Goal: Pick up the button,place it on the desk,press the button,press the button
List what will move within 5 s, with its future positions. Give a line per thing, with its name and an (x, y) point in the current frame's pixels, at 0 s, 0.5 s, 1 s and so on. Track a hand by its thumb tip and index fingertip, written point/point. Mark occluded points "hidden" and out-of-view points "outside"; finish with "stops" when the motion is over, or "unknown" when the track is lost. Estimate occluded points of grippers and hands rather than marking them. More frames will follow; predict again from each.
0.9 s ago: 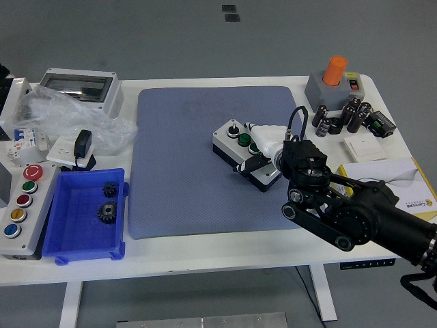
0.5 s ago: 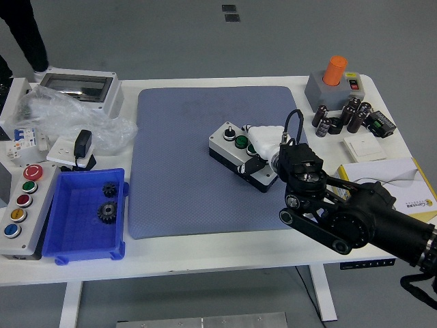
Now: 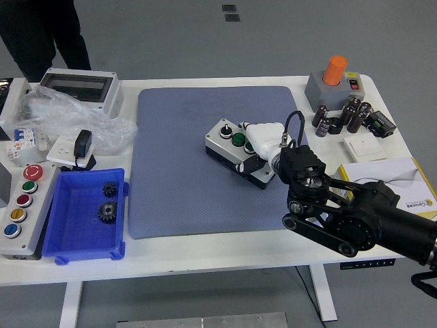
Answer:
grey four-button control box: (240, 153) (218, 161) (214, 164) (221, 167) (224, 169) (226, 168) stops
white five-fingered robot hand: (236, 168)/(240, 125) (220, 180)/(210, 134) (220, 182)/(199, 141) (224, 183)/(208, 145) (227, 183)/(212, 146) (229, 183)/(215, 146) (229, 183)/(216, 146) (229, 183)/(215, 142) (234, 169)/(225, 125) (258, 169)/(247, 123) (272, 169)/(252, 145)
human hand on the left: outside (13, 48)/(13, 53) (44, 58)/(44, 67) (68, 43)/(67, 50) (59, 49)/(60, 56) outside outside outside outside outside outside
human hand on the right: outside (114, 6)/(119, 10) (147, 14)/(151, 19) (203, 63)/(208, 66) (184, 65)/(189, 66) (185, 63)/(191, 64) (173, 66)/(179, 68) (101, 66)/(108, 70) (14, 49)/(7, 55) outside outside

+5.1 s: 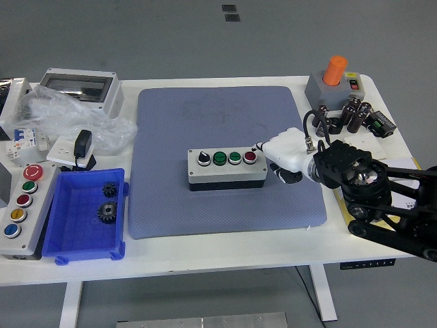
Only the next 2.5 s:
white five-fingered robot hand: (274, 169)/(253, 149) (270, 178)/(253, 154) (264, 170)/(242, 149) (257, 158)/(241, 132) (240, 143)/(244, 109) (287, 102)/(270, 94)

